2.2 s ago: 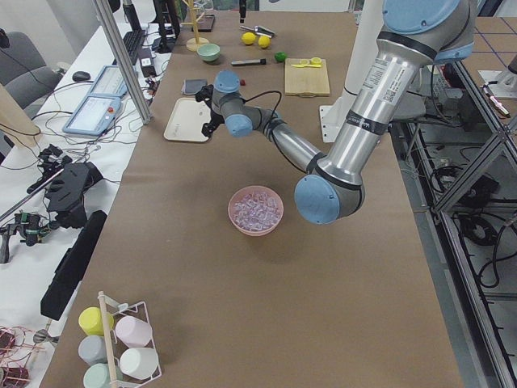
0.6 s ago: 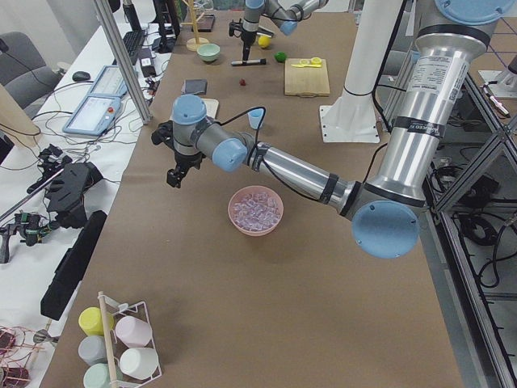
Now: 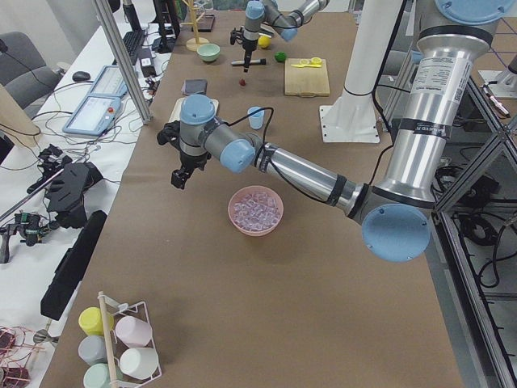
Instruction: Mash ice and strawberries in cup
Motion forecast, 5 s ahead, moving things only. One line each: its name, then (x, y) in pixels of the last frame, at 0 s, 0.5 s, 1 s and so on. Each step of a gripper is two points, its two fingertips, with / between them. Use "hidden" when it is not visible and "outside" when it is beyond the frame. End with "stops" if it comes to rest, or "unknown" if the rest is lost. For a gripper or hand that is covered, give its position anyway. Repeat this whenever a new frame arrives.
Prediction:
red strawberry: (242, 82) (242, 82) (242, 82) (242, 83) (241, 82) (240, 80) (238, 77) (236, 73) (241, 80) (248, 88) (255, 96)
robot's right gripper: (244, 73)/(246, 63) (241, 78)/(243, 68) (237, 84)/(240, 75) (239, 87)/(242, 78) (240, 86)/(241, 81) (238, 83)/(239, 79) (233, 75)/(234, 72) (233, 74)/(234, 71) (238, 83)/(238, 80) (246, 91)/(245, 89) (254, 99)/(253, 96)

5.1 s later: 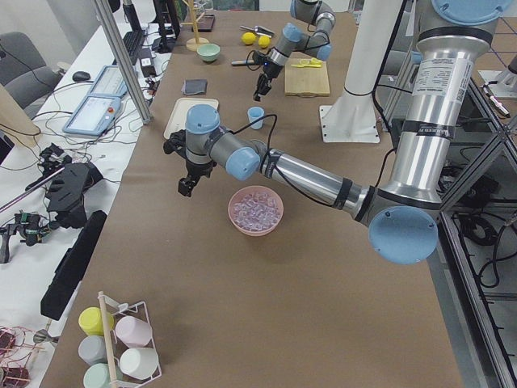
robot's right gripper: (255, 101)/(254, 98) (254, 108)/(252, 104) (251, 112)/(249, 109) (250, 110)/(247, 103) (243, 96)/(239, 89) (232, 72)/(229, 66) (225, 52)/(225, 46) (224, 46)/(227, 39) (226, 49)/(229, 42) (229, 58)/(231, 49) (227, 57)/(230, 48)

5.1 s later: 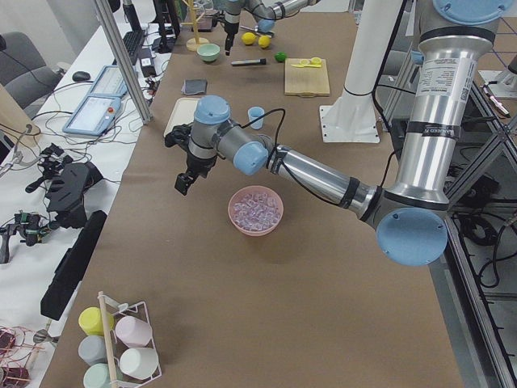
steel muddler with black tip: (249, 62) (249, 62) (249, 62) (249, 62) (249, 62) (248, 62) (247, 61) (242, 56) (232, 46) (223, 40) (218, 40)
robot's left gripper: (183, 193)/(202, 178) (182, 193)/(200, 178) (181, 190)/(200, 175) (181, 190)/(201, 175) (181, 189)/(201, 175) (181, 188)/(200, 174) (180, 188)/(200, 173) (178, 186)/(198, 172) (176, 191)/(195, 176) (172, 198)/(191, 183) (172, 203)/(190, 187)
robot's right gripper: (227, 56)/(230, 47) (230, 58)/(233, 50) (233, 63)/(236, 55) (237, 67)/(238, 59) (238, 67)/(238, 61) (239, 67)/(239, 62) (238, 66)/(238, 63) (231, 59)/(232, 57) (221, 47)/(221, 45) (211, 39)/(210, 36) (203, 34)/(203, 32)

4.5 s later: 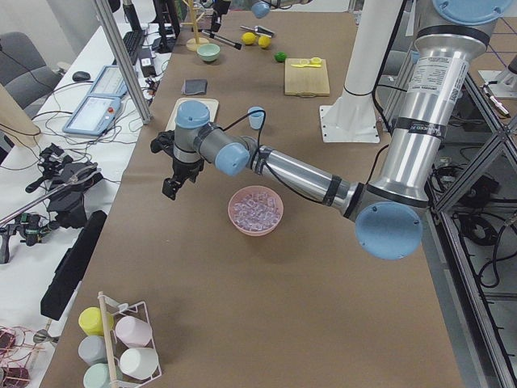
steel muddler with black tip: (222, 40) (217, 40) (222, 46) (229, 53) (236, 60) (241, 67) (245, 75) (249, 81) (252, 85) (255, 88) (255, 90)
robot's left gripper: (172, 199)/(191, 183) (172, 204)/(190, 187) (171, 204)/(189, 187) (172, 205)/(189, 188) (173, 207)/(191, 190) (176, 206)/(194, 189) (178, 207)/(195, 190) stops
robot's right gripper: (210, 38)/(209, 36) (203, 33)/(203, 31) (208, 40)/(208, 38) (217, 44)/(217, 42) (230, 49)/(230, 47) (234, 57)/(234, 54) (239, 67)/(239, 65) (244, 72)/(244, 70) (247, 76)/(246, 73) (249, 79)/(248, 76) (249, 81)/(249, 78)

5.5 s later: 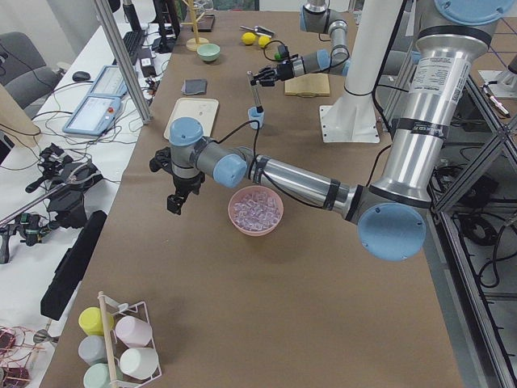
steel muddler with black tip: (255, 93) (255, 95) (255, 97) (254, 99) (254, 101) (250, 94) (247, 89) (248, 94) (249, 98) (244, 91) (237, 79)
robot's right gripper: (249, 84)/(248, 80) (249, 86)/(248, 83) (248, 88)/(248, 85) (246, 91)/(246, 88) (244, 94)/(244, 90) (240, 85)/(239, 81) (238, 82)/(238, 79) (239, 88)/(238, 84) (239, 92)/(239, 89) (239, 92)/(239, 89) (234, 73)/(233, 71)

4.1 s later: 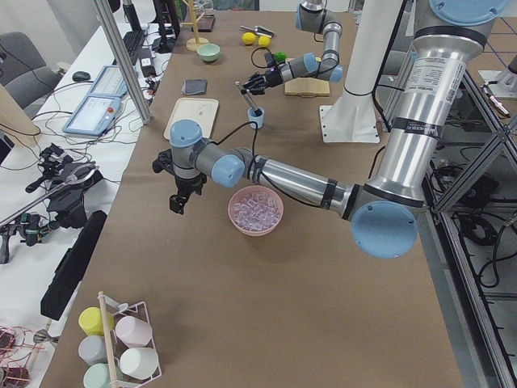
steel muddler with black tip: (249, 99) (242, 87) (235, 75) (228, 62) (224, 50) (232, 52) (237, 56) (242, 60) stops
robot's left gripper: (181, 213)/(198, 195) (182, 211)/(198, 194) (180, 208)/(197, 191) (174, 202)/(191, 185) (170, 195)/(188, 179) (170, 192)/(188, 177) (164, 190)/(182, 176) (162, 189)/(181, 176) (162, 191)/(180, 177) (162, 190)/(180, 176) (155, 197)/(172, 178)
robot's right gripper: (240, 93)/(239, 89) (239, 90)/(238, 87) (229, 68)/(228, 65) (208, 54)/(207, 51) (212, 48)/(212, 46) (220, 52)/(221, 50) (228, 60)/(228, 57) (233, 64)/(233, 62) (234, 65)/(233, 62) (229, 57)/(230, 50) (223, 26)/(224, 20)

